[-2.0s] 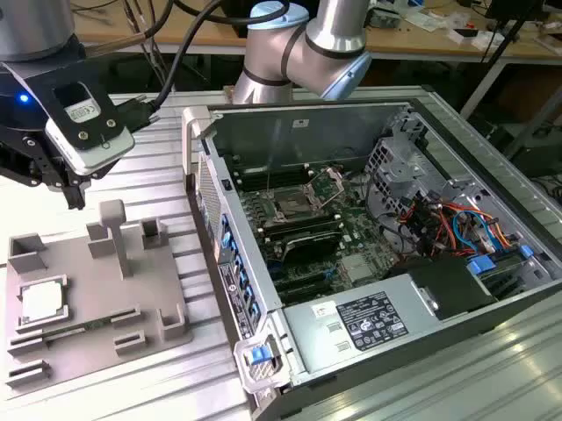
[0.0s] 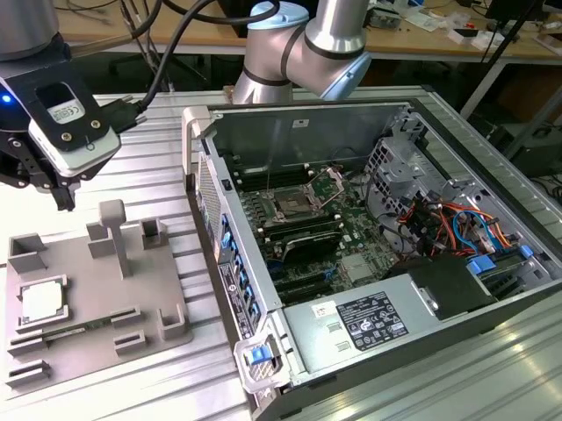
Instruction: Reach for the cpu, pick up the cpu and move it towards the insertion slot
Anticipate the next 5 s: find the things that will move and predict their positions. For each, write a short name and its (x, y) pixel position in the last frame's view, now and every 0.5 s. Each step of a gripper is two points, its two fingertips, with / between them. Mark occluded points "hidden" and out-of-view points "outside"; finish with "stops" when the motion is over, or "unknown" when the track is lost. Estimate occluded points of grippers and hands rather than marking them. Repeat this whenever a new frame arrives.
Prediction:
gripper: (69, 205)/(68, 206) (67, 206)/(67, 206) (66, 206)/(66, 206) (65, 206)/(65, 206) (64, 206)/(64, 206) (62, 207)/(61, 207) (60, 207)/(59, 207) (58, 207)/(58, 207) (56, 208)/(55, 208) (53, 208)/(53, 208) (51, 208)/(51, 208)

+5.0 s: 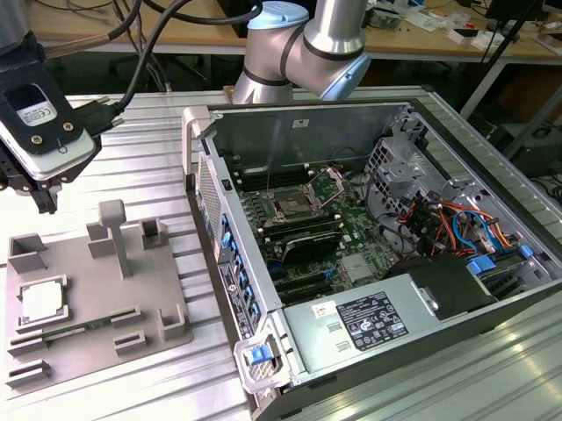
gripper: (51, 208)/(51, 208) (49, 209)/(48, 209) (47, 209)/(46, 209) (47, 209)/(46, 209) (47, 209)/(46, 209) (46, 209)/(45, 209) (43, 209)/(43, 210) (35, 212)/(34, 213) (26, 217)/(25, 217) (15, 222)/(6, 224) (24, 225)/outside

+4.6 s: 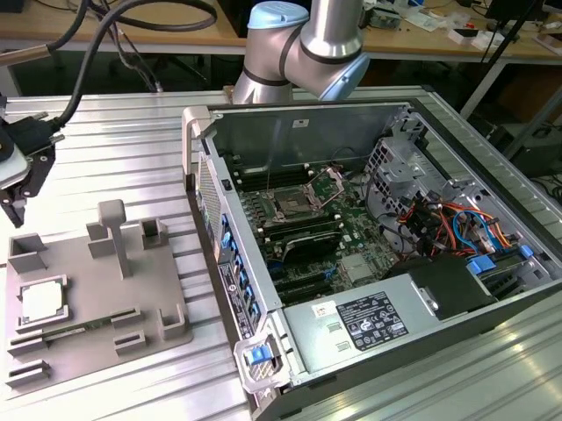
gripper: (14, 223)/(3, 225) (27, 226)/outside (39, 229)/outside (42, 235)/outside (43, 240)/outside (41, 241)/outside (42, 242)/outside (42, 242)/outside (42, 242)/outside (42, 243)/outside (44, 246)/outside

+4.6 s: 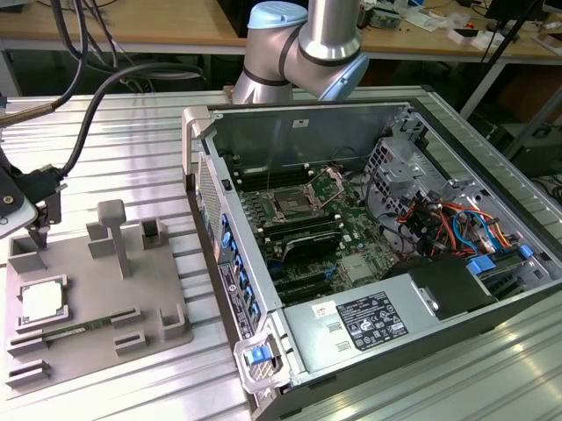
gripper: (43, 244)/outside (44, 247)/outside (46, 253)/outside (47, 255)/outside (48, 258)/outside (49, 261)/outside (52, 266)/outside (54, 269)/(1, 280) (56, 272)/(4, 283) (58, 276)/(7, 287) (60, 280)/(10, 291)

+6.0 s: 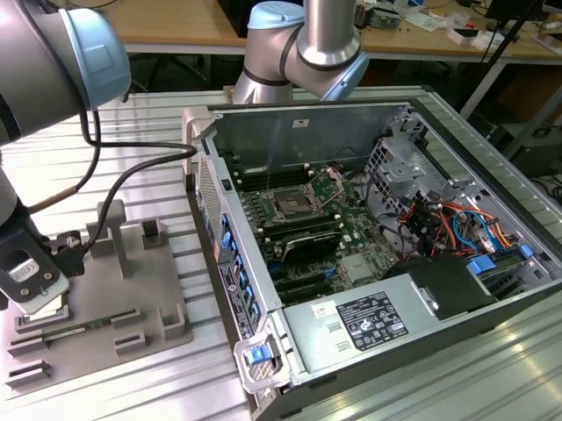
gripper: (66, 287)/(11, 301) (69, 290)/(15, 303) (72, 292)/(19, 306) (73, 293)/(20, 306) (70, 294)/(24, 306) (67, 296)/(28, 305) (67, 296)/(28, 305) (66, 294)/(27, 304) (64, 291)/(24, 301) stops

